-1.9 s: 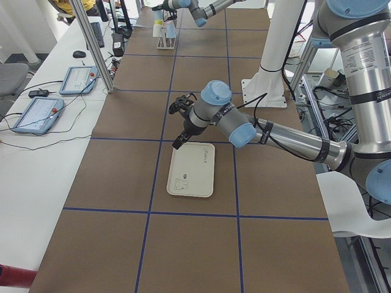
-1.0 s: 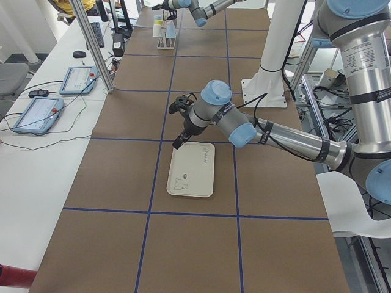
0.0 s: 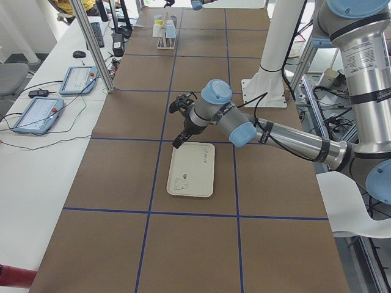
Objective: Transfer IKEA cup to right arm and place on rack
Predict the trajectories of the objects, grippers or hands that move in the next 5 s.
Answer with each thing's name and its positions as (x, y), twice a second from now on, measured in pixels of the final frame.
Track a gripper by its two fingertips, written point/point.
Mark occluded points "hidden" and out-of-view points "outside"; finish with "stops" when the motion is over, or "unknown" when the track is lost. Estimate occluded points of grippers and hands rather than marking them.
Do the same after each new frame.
robot's left gripper: (176, 147)/(190, 134) (176, 147)/(190, 134) (175, 150)/(188, 137) (183, 173)/(192, 156) (191, 201)/(197, 180) (202, 214)/(206, 192) (205, 215)/(208, 193) (205, 211)/(211, 191) (201, 209)/(209, 190) (197, 207)/(205, 188) (197, 208)/(205, 188)
robot's right gripper: (165, 7)/(156, 1) (177, 5)/outside (188, 4)/outside outside outside (204, 4)/outside (204, 7)/(204, 2) stops

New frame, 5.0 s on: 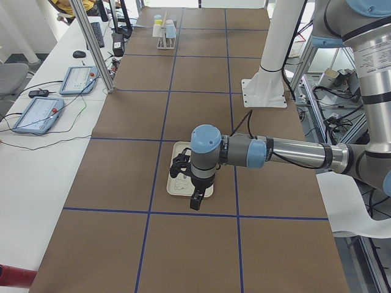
robot's left gripper: (197, 208)/(205, 188) (199, 210)/(207, 190) (200, 213)/(208, 193) stops

